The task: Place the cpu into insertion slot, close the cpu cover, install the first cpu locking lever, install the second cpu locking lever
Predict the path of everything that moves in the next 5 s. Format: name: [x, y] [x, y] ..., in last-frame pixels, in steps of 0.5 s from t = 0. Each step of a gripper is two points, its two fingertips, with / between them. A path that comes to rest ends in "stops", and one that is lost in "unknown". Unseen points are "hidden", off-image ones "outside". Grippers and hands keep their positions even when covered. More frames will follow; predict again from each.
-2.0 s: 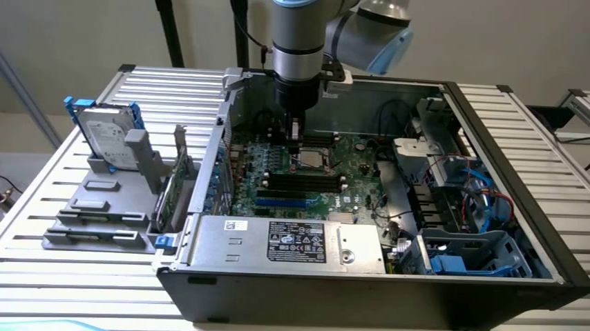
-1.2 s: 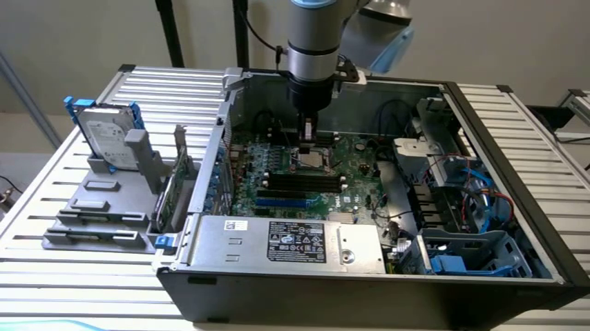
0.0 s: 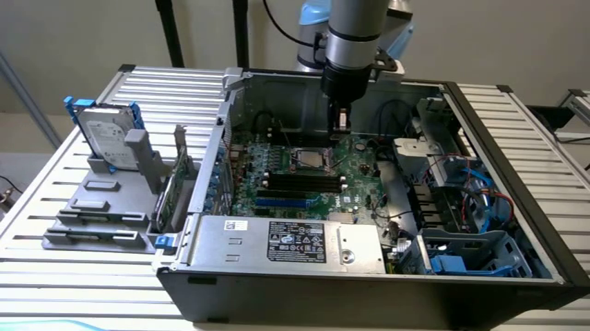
metal cpu cover: [340, 154] [340, 154] [340, 154] [340, 154] [340, 154] [339, 153] [334, 152] [328, 150] [317, 155] [310, 158] [310, 158]
gripper: [332, 146]/[332, 146] [344, 142]/[344, 142] [356, 140]/[356, 140] [363, 142]/[363, 142] [362, 146]/[362, 146] [357, 149]/[357, 148] [349, 148]/[349, 148] [340, 148]/[340, 147] [331, 147]/[330, 147] [322, 147]/[322, 147] [314, 147]/[314, 147]

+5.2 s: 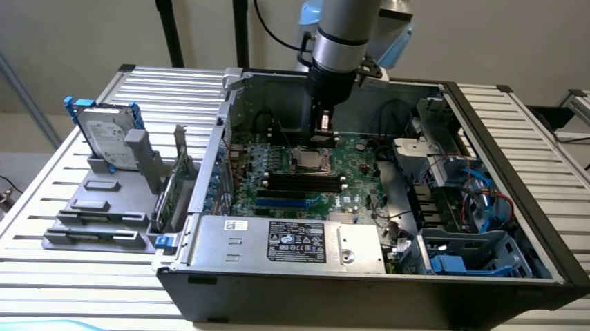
gripper: [312, 147]/[312, 147] [306, 149]/[306, 149] [299, 151]/[299, 151] [294, 152]/[294, 152] [294, 154]/[294, 154] [294, 156]/[294, 156] stops

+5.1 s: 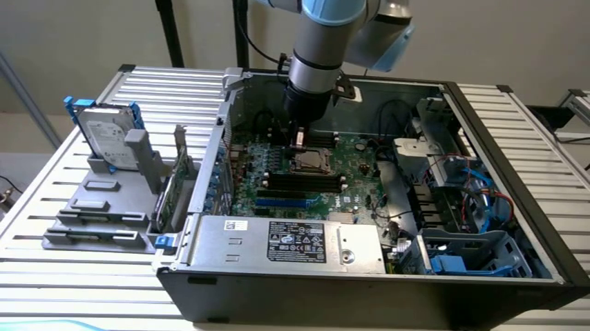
gripper: [289, 159]/[289, 159] [281, 158]/[281, 158] [277, 158]/[277, 158] [277, 158]/[277, 158] [277, 158]/[277, 158] [277, 158]/[277, 158] [275, 157]/[275, 157] [274, 154]/[274, 154] [273, 150]/[273, 150] [273, 147]/[273, 147] [274, 144]/[274, 143]

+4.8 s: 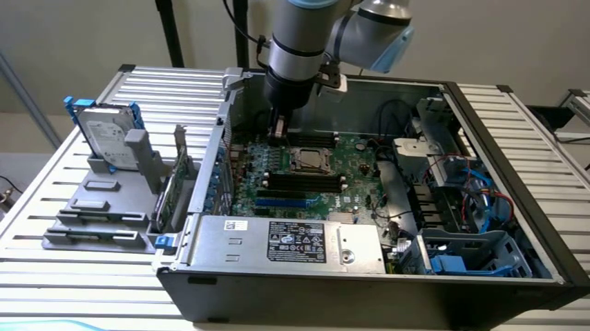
gripper: [274, 145]/[274, 145] [274, 142]/[274, 141] [274, 138]/[274, 138] [275, 136]/[275, 135] [276, 135]/[276, 135] [277, 134]/[277, 134] [277, 134]/[277, 134] [276, 133]/[277, 133] [274, 133]/[274, 133] stops

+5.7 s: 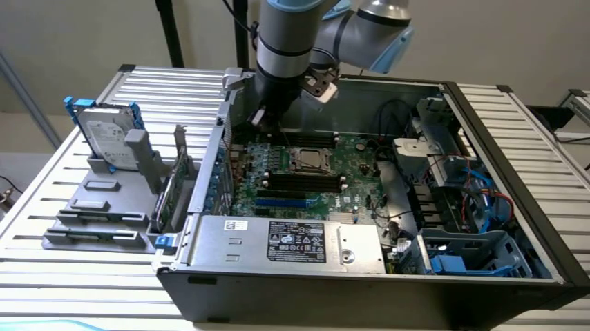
metal cpu locking lever: [285, 136] [285, 136] [285, 136] [285, 136] [285, 136] [285, 136] [285, 136] [287, 136] [288, 135] [294, 136] [302, 137]
gripper: [270, 132]/[270, 132] [270, 134]/[270, 133] [269, 134]/[269, 134] [270, 131]/[270, 131] [271, 129]/[271, 129] [272, 128]/[272, 128] [274, 127]/[274, 127] [276, 127]/[276, 126] [279, 127]/[279, 126] [285, 127]/[285, 127] [294, 127]/[294, 127]

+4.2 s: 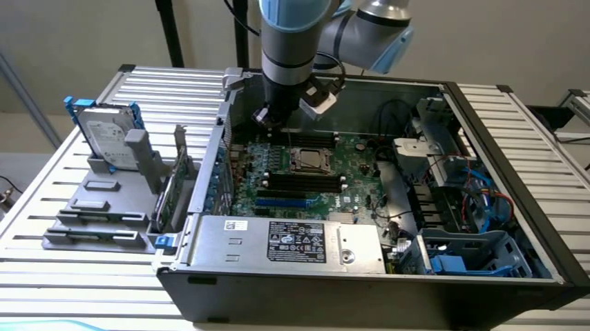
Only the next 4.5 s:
metal cpu locking lever: [289, 135] [298, 136] [303, 137] stops
gripper: [281, 127]/[281, 126] [288, 127]/[289, 127] [296, 127]/[296, 127] [297, 127]/[297, 127] [297, 130]/[297, 130] [296, 134]/[296, 133] [296, 137]/[296, 137] [296, 141]/[296, 141] stops

